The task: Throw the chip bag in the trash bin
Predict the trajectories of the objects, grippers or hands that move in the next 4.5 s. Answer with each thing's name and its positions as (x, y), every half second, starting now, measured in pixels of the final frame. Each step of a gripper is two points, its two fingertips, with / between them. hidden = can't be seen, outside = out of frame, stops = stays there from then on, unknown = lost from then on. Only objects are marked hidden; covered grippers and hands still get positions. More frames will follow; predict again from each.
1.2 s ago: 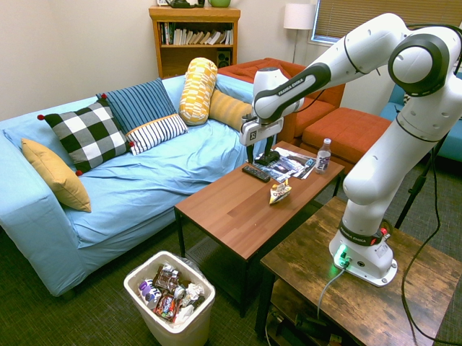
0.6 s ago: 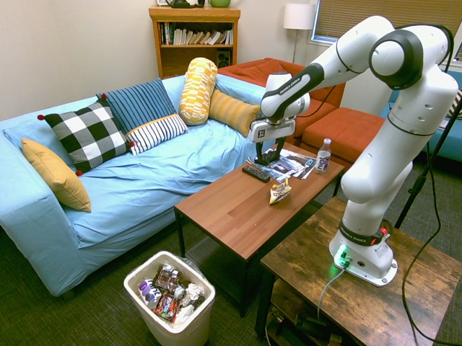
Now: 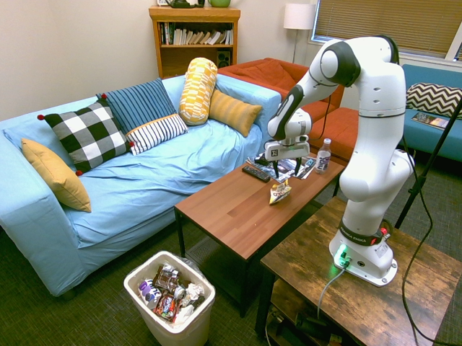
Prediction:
yellow chip bag: (280, 192) (280, 192) (279, 191) (275, 187) (266, 180) (247, 173) (204, 191) (173, 227) (173, 253) (175, 264)
robot gripper: (278, 177)/(296, 175) (276, 189)/(294, 187) (275, 193)/(291, 190) (274, 190)/(284, 188) (267, 181)/(272, 180) (249, 173)/(251, 172) (205, 189)/(208, 188) (175, 224)/(177, 223) (172, 246)/(177, 242) (172, 250)/(180, 244)

